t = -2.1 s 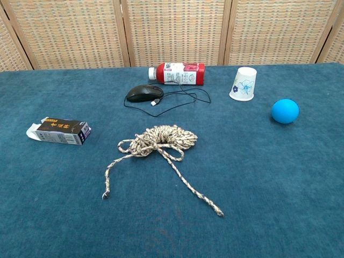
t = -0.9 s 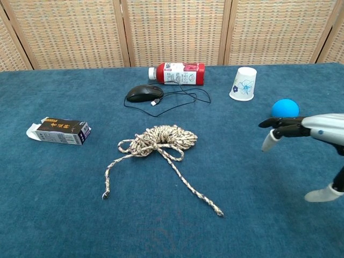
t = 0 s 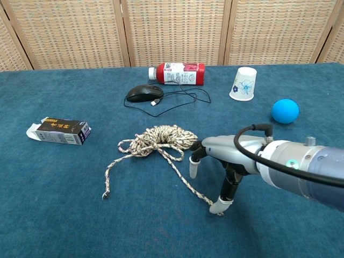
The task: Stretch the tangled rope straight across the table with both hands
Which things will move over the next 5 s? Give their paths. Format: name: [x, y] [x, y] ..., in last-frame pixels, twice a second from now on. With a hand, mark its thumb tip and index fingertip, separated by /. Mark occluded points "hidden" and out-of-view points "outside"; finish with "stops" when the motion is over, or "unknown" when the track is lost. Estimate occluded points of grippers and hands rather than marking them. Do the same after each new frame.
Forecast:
left robot hand: outside outside outside outside outside outside outside [9, 136]/[32, 88] [52, 156]/[91, 120] [80, 171]/[108, 157] [107, 187]/[123, 182]
right robot hand: [211, 211]/[193, 177] [204, 208]/[192, 182] [206, 181]/[202, 170] [211, 176]/[210, 174] [213, 180]/[212, 178] [212, 181]/[212, 179] [214, 169]/[213, 167] [216, 168]/[216, 166] [218, 166]/[217, 164] [220, 165]/[220, 163] [223, 163]/[223, 161]

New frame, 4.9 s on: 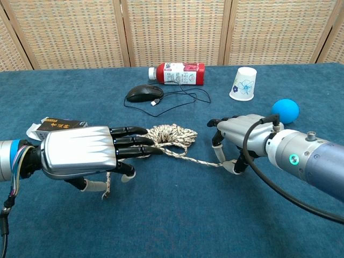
beige braided rope bundle: [162, 143] [162, 143] [162, 143] [162, 143] [162, 143] [163, 143] [163, 142] [156, 134] [157, 134] [161, 137] [165, 144]
left robot hand: [106, 187]/[123, 181] [112, 191]/[124, 188] [102, 186]/[113, 184] [101, 189]/[111, 186] [108, 192]/[116, 191] [110, 192]/[114, 192] [95, 168]/[98, 166] [61, 134]/[63, 133] [23, 118]/[25, 117] [6, 119]/[9, 118] [2, 110]/[8, 82]
right robot hand: [223, 163]/[223, 161] [225, 164]/[224, 162] [226, 164]/[225, 161] [226, 164]/[226, 162] [226, 165]/[226, 163] [227, 165]/[227, 163] [229, 156]/[228, 154] [242, 133]/[242, 130] [270, 113]/[270, 111] [283, 110]/[282, 107] [285, 109]/[273, 75]

